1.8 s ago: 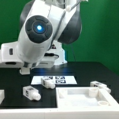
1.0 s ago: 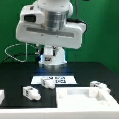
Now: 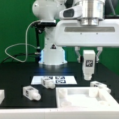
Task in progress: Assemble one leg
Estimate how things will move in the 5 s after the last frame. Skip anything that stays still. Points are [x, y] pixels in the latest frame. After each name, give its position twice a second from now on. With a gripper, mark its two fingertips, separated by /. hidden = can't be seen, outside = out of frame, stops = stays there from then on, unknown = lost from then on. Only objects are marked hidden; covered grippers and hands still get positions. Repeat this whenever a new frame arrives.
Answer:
white table leg with marker tags: [89, 64] [96, 74] [102, 83] [104, 88] [104, 91] [104, 91] [104, 91] [104, 91] [104, 91] [105, 92] [105, 92]
gripper: [83, 62]/[93, 62] [93, 73]/[103, 73] [98, 81]/[108, 81] [98, 86]/[108, 86] [99, 90]/[109, 90] [96, 89]/[111, 89] [88, 79]/[110, 79] [92, 77]/[115, 77] [98, 83]/outside [106, 84]/[112, 85] [108, 90]/[108, 90]

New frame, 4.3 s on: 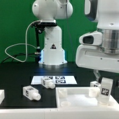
gripper: [102, 83]/[116, 86] [107, 87]/[108, 88] [108, 89]/[109, 90] [105, 73]/outside [100, 74]/outside [100, 74]/outside [97, 75]/outside [92, 78]/[116, 80] [93, 85]/[116, 89] [99, 86]/[109, 88] [98, 84]/[106, 86]

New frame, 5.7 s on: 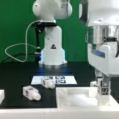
gripper: [100, 83]/[105, 86] [95, 81]/[114, 86] [92, 84]/[115, 86] [98, 85]/[108, 86] [100, 85]/[108, 88] [101, 85]/[104, 88] [100, 85]/[106, 89] [95, 86]/[113, 89] [93, 87]/[112, 88] [98, 87]/[107, 89] [100, 87]/[101, 90]

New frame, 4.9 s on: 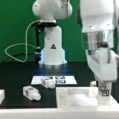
gripper: [100, 87]/[103, 90] [100, 87]/[102, 91] [97, 87]/[111, 91] [95, 89]/[115, 91] [101, 89]/[108, 91] [107, 90]/[108, 94] [111, 91]/[111, 95] [102, 87]/[117, 91] [97, 84]/outside [101, 85]/[110, 87] [101, 85]/[104, 88]

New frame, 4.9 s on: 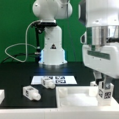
white table leg with marker tags: [105, 94] [105, 94] [103, 94] [103, 94] [103, 93] [104, 94] [104, 94] [103, 94] [103, 94] [103, 94] [102, 93]
gripper: [100, 85]/[105, 88] [102, 84]/[101, 87] [99, 85]/[109, 91] [93, 87]/[112, 91] [96, 89]/[107, 92] [98, 89]/[104, 92] [102, 89]/[100, 92] [102, 87]/[106, 92] [98, 88]/[110, 93] [95, 90]/[110, 93] [100, 90]/[106, 93]

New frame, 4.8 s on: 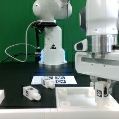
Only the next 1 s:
gripper: [99, 90]/[106, 92] [100, 90]/[104, 93] [101, 91]/[99, 94]

